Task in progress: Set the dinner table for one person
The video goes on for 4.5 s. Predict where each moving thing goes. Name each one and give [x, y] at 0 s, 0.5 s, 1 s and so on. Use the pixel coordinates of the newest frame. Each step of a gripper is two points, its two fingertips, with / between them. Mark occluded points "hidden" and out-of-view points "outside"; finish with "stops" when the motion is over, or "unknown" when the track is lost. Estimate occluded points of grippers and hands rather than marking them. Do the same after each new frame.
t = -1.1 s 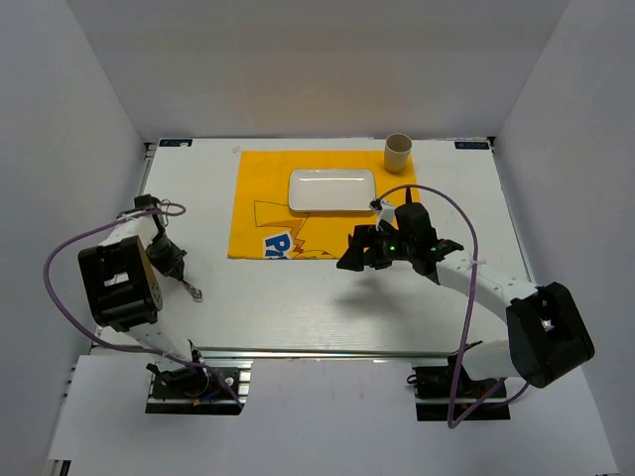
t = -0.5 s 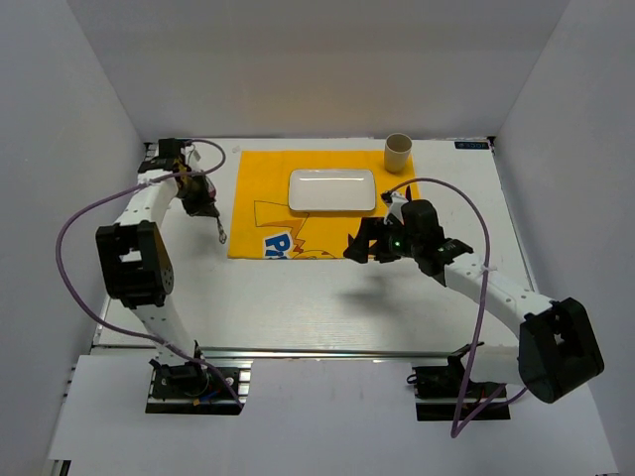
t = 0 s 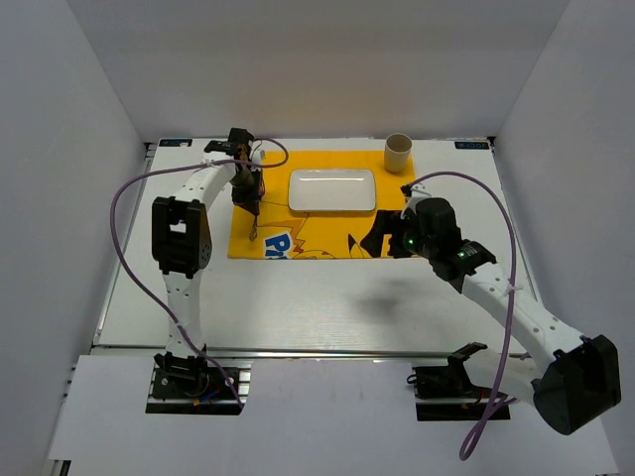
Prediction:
purple metal fork: [258, 208] [251, 221] stops
robot's left gripper: [257, 213]/[257, 213] [251, 227]/[251, 227] [253, 227]/[253, 227] [251, 224]/[251, 224] [251, 224]/[251, 224] [251, 230]/[253, 230] [246, 229]/[257, 229] [216, 205]/[249, 201] [180, 237]/[216, 226] [164, 254]/[201, 240]
robot's right gripper: [362, 242]/[388, 240] [368, 245]/[395, 243] [369, 245]/[397, 243] [369, 245]/[397, 243] [369, 247]/[397, 245] [369, 249]/[396, 247] [369, 249]/[396, 247] [395, 232]/[428, 232] [428, 233]/[466, 234] [448, 243]/[487, 246]

